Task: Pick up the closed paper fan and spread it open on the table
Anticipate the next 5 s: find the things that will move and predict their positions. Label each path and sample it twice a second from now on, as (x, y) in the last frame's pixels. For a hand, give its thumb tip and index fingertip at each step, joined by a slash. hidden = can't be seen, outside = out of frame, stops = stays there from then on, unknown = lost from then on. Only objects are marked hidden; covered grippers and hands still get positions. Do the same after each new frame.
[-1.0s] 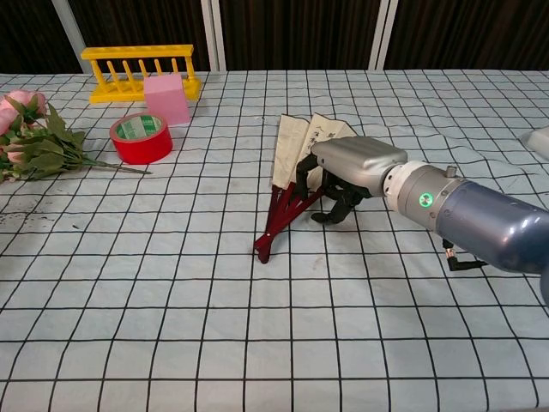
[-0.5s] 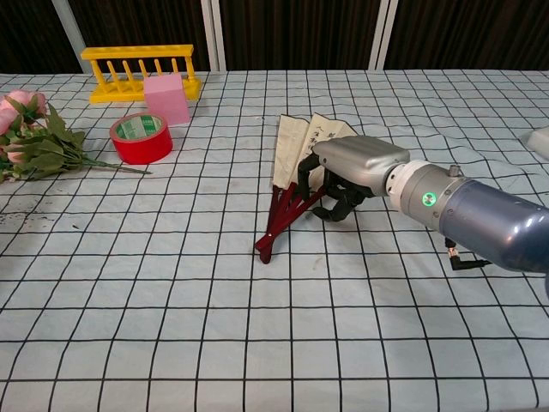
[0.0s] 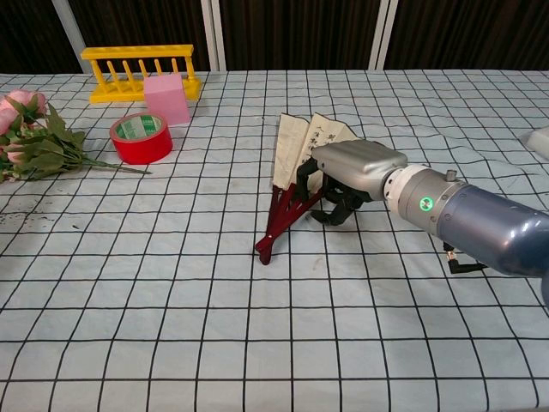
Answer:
paper folding fan with dark red ribs: (308, 172) (311, 176) (306, 160) (295, 123) (284, 92) (277, 75) (262, 43) (242, 27) (237, 22) (240, 25) (261, 29)
left robot hand: outside outside outside outside outside outside (96, 105)/(107, 21) (168, 97)/(163, 28) (199, 87)/(184, 43) (176, 71)/(165, 44) (139, 52)/(128, 29)
right robot hand: (311, 213)/(304, 201) (311, 214)/(306, 205) (303, 180)/(298, 171) (286, 115)/(283, 107) (274, 48)/(271, 31) (275, 14)/(270, 2) outside outside outside outside outside

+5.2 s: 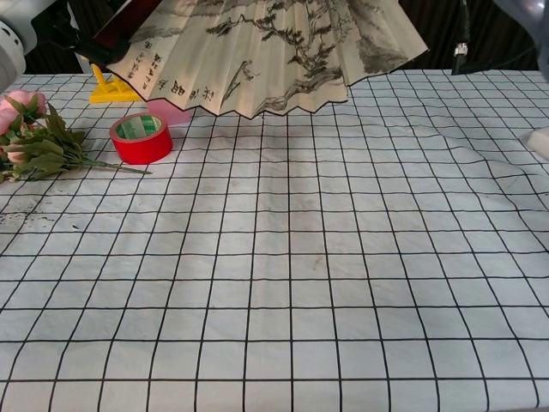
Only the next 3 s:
paper folding fan with dark red ribs: (268, 30) (305, 46) (324, 53) (336, 60) (319, 101) (296, 149) (293, 172)
left robot hand: (127, 45)/(116, 24) (150, 54)/(140, 30) (165, 49)/(157, 25) (174, 53)/(169, 26) (176, 70)/(179, 52) (160, 117)/(166, 102) (105, 173)/(124, 123)
right robot hand: outside outside (433, 0)/(431, 0) (438, 5)/(439, 0) (454, 37)/(465, 16) (484, 81)/(504, 16) (513, 110)/(531, 13)

